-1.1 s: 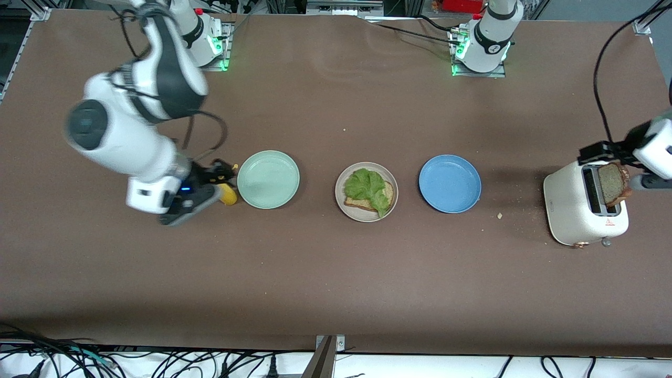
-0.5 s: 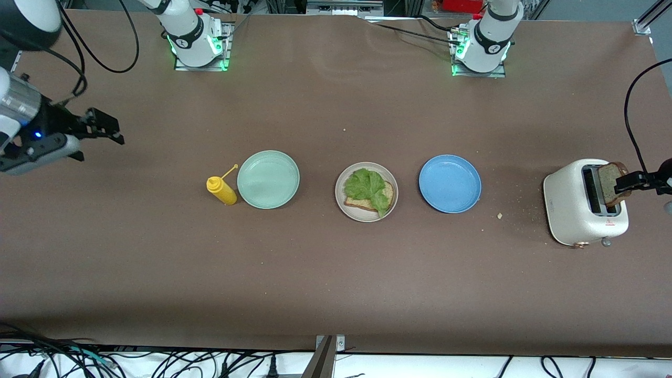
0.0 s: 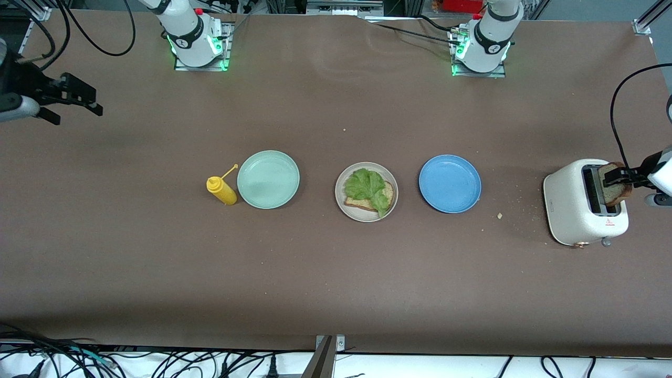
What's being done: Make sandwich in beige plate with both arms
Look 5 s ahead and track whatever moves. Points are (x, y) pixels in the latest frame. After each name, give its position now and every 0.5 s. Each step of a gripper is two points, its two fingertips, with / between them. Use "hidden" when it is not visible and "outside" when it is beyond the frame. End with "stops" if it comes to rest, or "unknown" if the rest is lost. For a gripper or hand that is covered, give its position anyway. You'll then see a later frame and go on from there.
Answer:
toasted bread slice: (613, 184) (612, 184) (619, 184) (554, 177) (476, 169) (407, 174) (373, 181) (367, 185) (370, 189) stops
robot's left gripper: (605, 183)/(633, 184) (616, 183)/(620, 183) (630, 179)/(633, 179) (581, 168)/(585, 169) (478, 164)/(481, 165) (418, 176)/(419, 177) (381, 182)/(382, 183) (379, 185)/(382, 188) (386, 187)/(394, 198) (408, 192)/(420, 208) (447, 187)/(470, 203)
robot's right gripper: (60, 121)/(99, 113) (29, 118)/(72, 112) (47, 138)/(89, 131) (53, 131)/(95, 124) (57, 132)/(98, 124) (54, 141)/(95, 131) (32, 139)/(76, 130) stops

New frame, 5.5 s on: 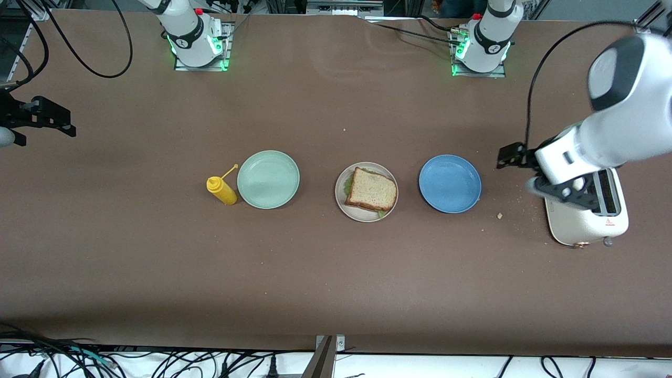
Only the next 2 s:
robot's left gripper: (502, 164)/(536, 176) (543, 142)/(587, 150) (551, 131)/(595, 139) (552, 123)/(597, 131) (552, 120)/(596, 128)

